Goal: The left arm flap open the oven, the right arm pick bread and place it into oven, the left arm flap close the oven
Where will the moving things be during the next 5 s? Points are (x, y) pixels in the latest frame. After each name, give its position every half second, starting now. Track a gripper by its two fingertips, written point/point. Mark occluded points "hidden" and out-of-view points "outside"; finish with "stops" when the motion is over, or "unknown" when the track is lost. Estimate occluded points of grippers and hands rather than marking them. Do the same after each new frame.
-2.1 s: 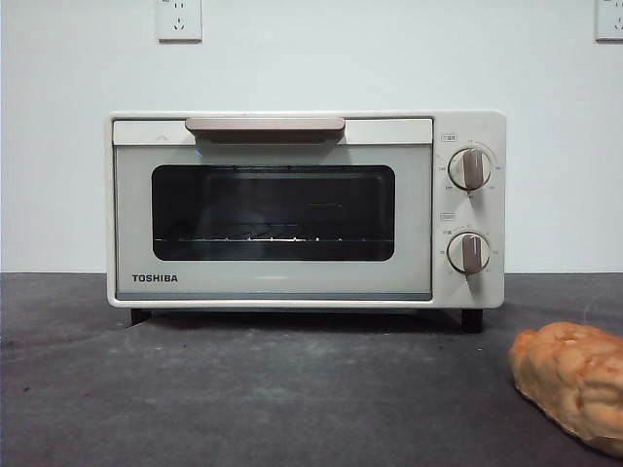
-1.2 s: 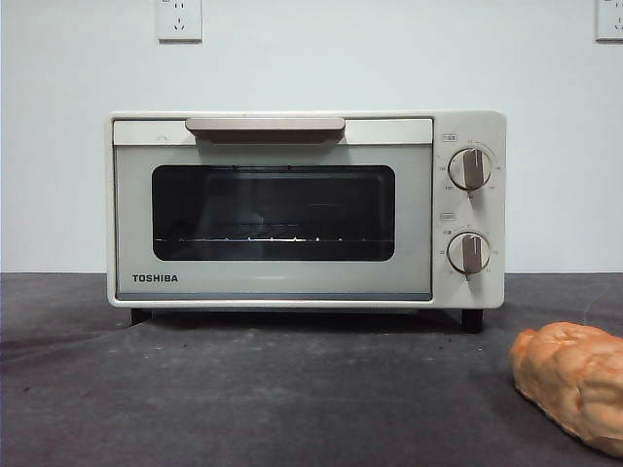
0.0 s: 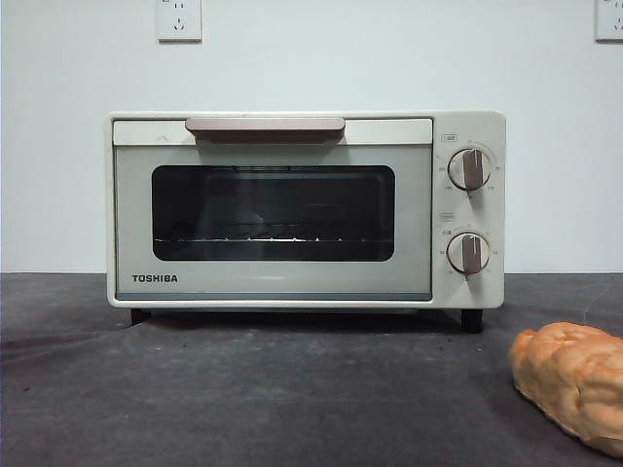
golden bread loaf: (578, 386) (578, 386) (578, 386) (578, 386) (582, 383) (565, 273) (563, 109) (571, 51) (576, 34) stops
left gripper: outside outside outside outside outside outside (105, 13)/(110, 6) (191, 61)/(196, 55) (232, 99)/(237, 94) (251, 120)/(258, 115) (272, 125)/(278, 120)
right gripper: outside (594, 163)/(621, 178) (537, 297)/(621, 303) (514, 373)/(621, 371) (550, 402)/(613, 383) (512, 278)/(584, 271) (509, 120)/(588, 111) (525, 59)/(598, 51) (533, 40)/(603, 33) stops

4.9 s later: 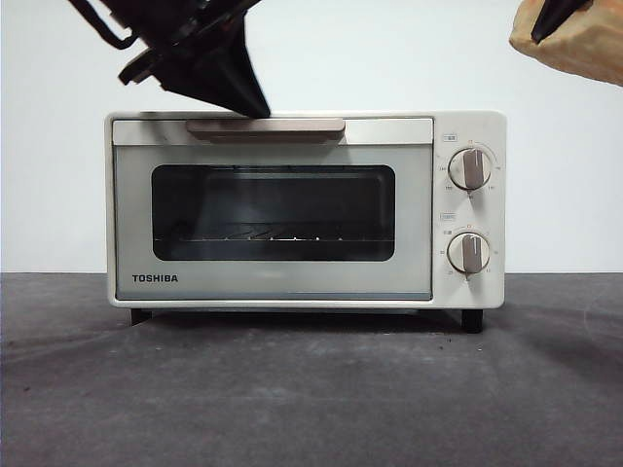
golden bread loaf: (577, 32) (577, 32) (577, 32) (552, 42) (439, 104) (335, 191) (339, 221) (333, 224) stops
oven door with glass window: (273, 208) (267, 212) (259, 285) (256, 323) stops
left gripper: (263, 120)/(270, 115) (293, 140)/(299, 134) (270, 184)/(280, 178) (198, 157)/(208, 150) (37, 121)/(47, 114) outside outside outside (0, 133)/(3, 128) (20, 176)/(26, 170) (33, 278)/(42, 271)
right gripper: (534, 40)/(604, 32) (534, 40)/(604, 32) (534, 40)/(604, 32) (503, 48)/(579, 47) (382, 105)/(471, 118) (299, 186)/(367, 194) (310, 198)/(372, 210) (293, 112)/(378, 145) (360, 31)/(447, 73) (428, 0)/(507, 45) (454, 0)/(532, 35)

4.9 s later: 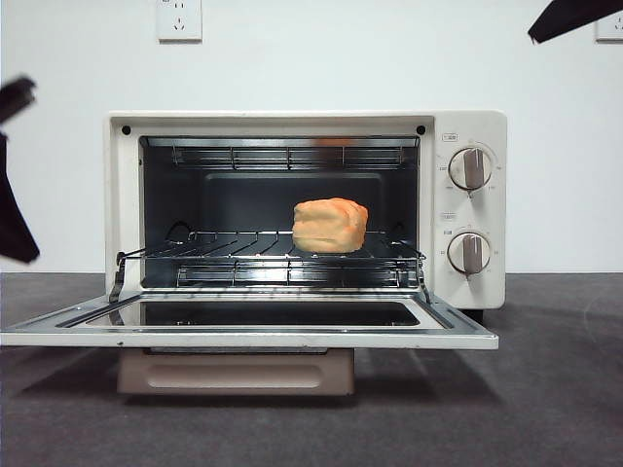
golden bread loaf: (330, 226) (330, 226) (332, 223) (331, 208) (328, 212) stops
oven door with glass window: (256, 324) (256, 324) (259, 314) (264, 257) (269, 223) (273, 208) stops
left gripper: (28, 262)/(38, 254) (50, 344)/(59, 336) (67, 349)/(75, 341) (79, 294)/(86, 286) (100, 241)/(105, 233) (106, 183)/(110, 175) (91, 130)/(95, 123) outside outside outside outside
right gripper: (453, 0)/(531, 37) (457, 0)/(535, 27) (458, 0)/(536, 25) (458, 0)/(536, 25) (458, 0)/(536, 25) (458, 0)/(536, 23) (455, 0)/(532, 16) (447, 0)/(525, 8) (447, 0)/(525, 8) outside outside

